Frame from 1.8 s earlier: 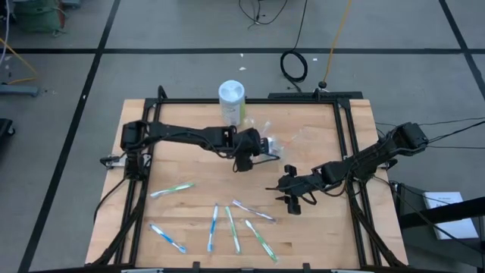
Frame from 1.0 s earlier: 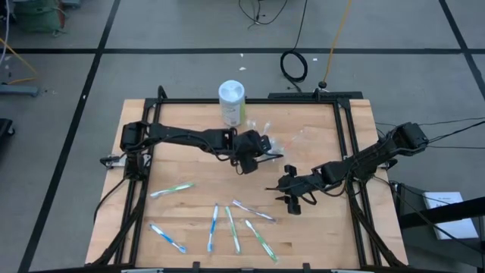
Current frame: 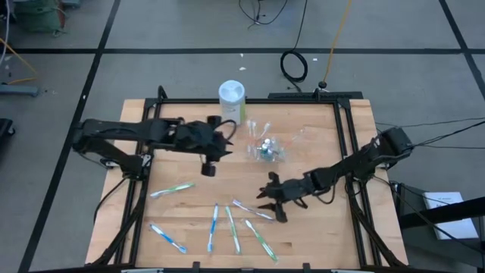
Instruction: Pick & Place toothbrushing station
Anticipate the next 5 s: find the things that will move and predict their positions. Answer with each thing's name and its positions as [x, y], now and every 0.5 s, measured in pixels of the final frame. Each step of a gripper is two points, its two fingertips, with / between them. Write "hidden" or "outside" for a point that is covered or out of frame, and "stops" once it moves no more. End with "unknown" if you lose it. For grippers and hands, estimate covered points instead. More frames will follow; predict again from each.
purple toothbrush: [254, 211] [254, 209] [254, 208] [255, 207] [257, 200] [266, 175] [276, 149] [283, 142] [287, 144] [274, 149] [270, 151]
robot's left gripper: [233, 144]/[233, 151] [222, 143]/[223, 147] [223, 147]/[223, 150] [223, 147]/[223, 150] [223, 147]/[223, 150] [222, 147]/[222, 150] [223, 147]/[223, 150] [223, 147]/[223, 150] [223, 147]/[223, 150] [233, 148]/[233, 151] [265, 146]/[266, 159]
robot's right gripper: [258, 207]/[257, 198] [243, 217]/[243, 209] [242, 212]/[242, 204] [246, 204]/[248, 196] [253, 200]/[253, 198] [265, 160]/[265, 160] [281, 129]/[281, 129] [282, 137]/[282, 137] [286, 142]/[286, 142] [271, 148]/[271, 148] [270, 148]/[270, 148]

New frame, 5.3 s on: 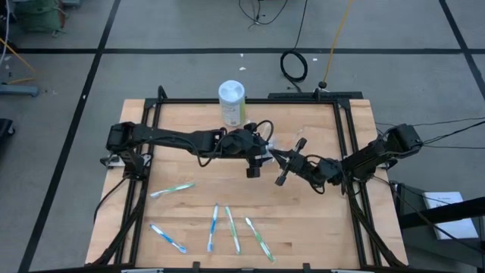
purple toothbrush: [270, 151] [266, 149] [259, 143] [253, 137] [250, 140] [248, 143] [248, 147] stops
robot's left gripper: [270, 144]/[271, 156] [270, 147]/[270, 148] [257, 139]/[257, 140] [252, 130]/[252, 130] [252, 132]/[252, 133] [243, 143]/[244, 144] [246, 150]/[247, 152] [237, 148]/[240, 157] [198, 153]/[201, 161] [199, 155]/[201, 161] [201, 159]/[203, 163]
robot's right gripper: [269, 149]/[269, 149] [269, 149]/[269, 149] [272, 153]/[277, 147] [278, 188]/[279, 181] [280, 194]/[279, 187] [280, 194]/[279, 187] [279, 193]/[279, 187] [279, 193]/[279, 187] [278, 187]/[279, 181] [261, 209]/[260, 203] [252, 231]/[253, 225]

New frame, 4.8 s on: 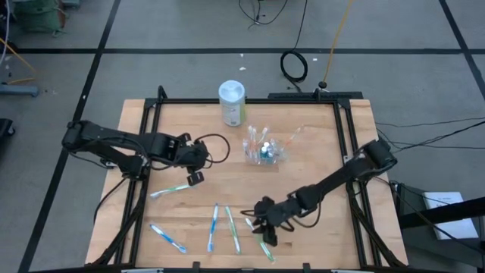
green and white toothbrush: [260, 240] [260, 240] [262, 232] [271, 181] [279, 147] [284, 137] [285, 142] [285, 146] [284, 147] stops
robot's left gripper: [201, 158]/[202, 163] [201, 159]/[203, 163] [203, 159]/[205, 163] [205, 159]/[207, 164] [209, 159]/[211, 163] [211, 158]/[213, 162] [211, 160]/[212, 165] [204, 168]/[205, 173] [186, 174]/[188, 182] [166, 182]/[168, 193] [164, 184]/[165, 190]
robot's right gripper: [253, 231]/[253, 224] [254, 233]/[255, 228] [254, 230]/[254, 228] [263, 191]/[263, 191] [287, 139]/[287, 139] [285, 135]/[286, 135] [288, 142]/[288, 142] [288, 145]/[288, 145] [284, 149]/[288, 145] [280, 155]/[284, 149] [280, 153]/[285, 147]

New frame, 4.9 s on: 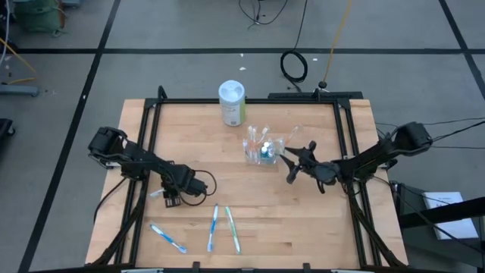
mint green toothbrush: [171, 189] [172, 188] [206, 185] [238, 182] [262, 174] [271, 164] [271, 164] [269, 165] [272, 167] stops
robot's left gripper: [162, 183]/[164, 191] [173, 185]/[173, 186] [207, 178]/[207, 180] [246, 187]/[246, 188] [263, 179]/[263, 180] [273, 178]/[273, 179] [271, 170]/[271, 172] [271, 171]/[271, 173] [275, 172]/[275, 174] [274, 175]/[275, 177] [273, 173]/[274, 178]
robot's right gripper: [280, 155]/[284, 149] [283, 154]/[288, 147] [281, 161]/[284, 154] [279, 172]/[281, 165] [279, 174]/[280, 166] [279, 180]/[279, 172] [282, 182]/[282, 169] [288, 184]/[286, 171] [274, 186]/[272, 173] [273, 180]/[272, 173] [272, 177]/[272, 176]

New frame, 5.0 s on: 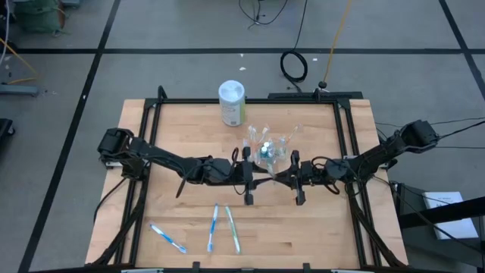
mint green toothbrush: [271, 169] [271, 164] [270, 168] [269, 167] [267, 166] [266, 165] [258, 167] [239, 157] [242, 143] [266, 154] [263, 141]
robot's left gripper: [273, 173]/[274, 178] [258, 178]/[255, 186] [270, 168]/[264, 166] [271, 182]/[265, 178] [278, 169]/[272, 166] [274, 167]/[274, 167] [268, 171]/[268, 171] [259, 156]/[259, 156] [245, 141]/[245, 141] [266, 154]/[267, 155] [266, 136]/[267, 136]

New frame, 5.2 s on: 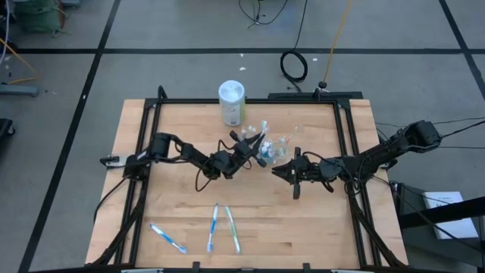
mint green toothbrush: [262, 136] [258, 142] [253, 145] stops
robot's left gripper: [264, 133]/[264, 134] [257, 139]/[258, 139] [252, 141]/[253, 142] [241, 141]/[249, 145] [242, 139]/[247, 141] [250, 132]/[254, 134] [246, 119]/[253, 125] [245, 125]/[251, 129] [250, 129]/[250, 129] [249, 142]/[249, 142] [245, 141]/[247, 142]

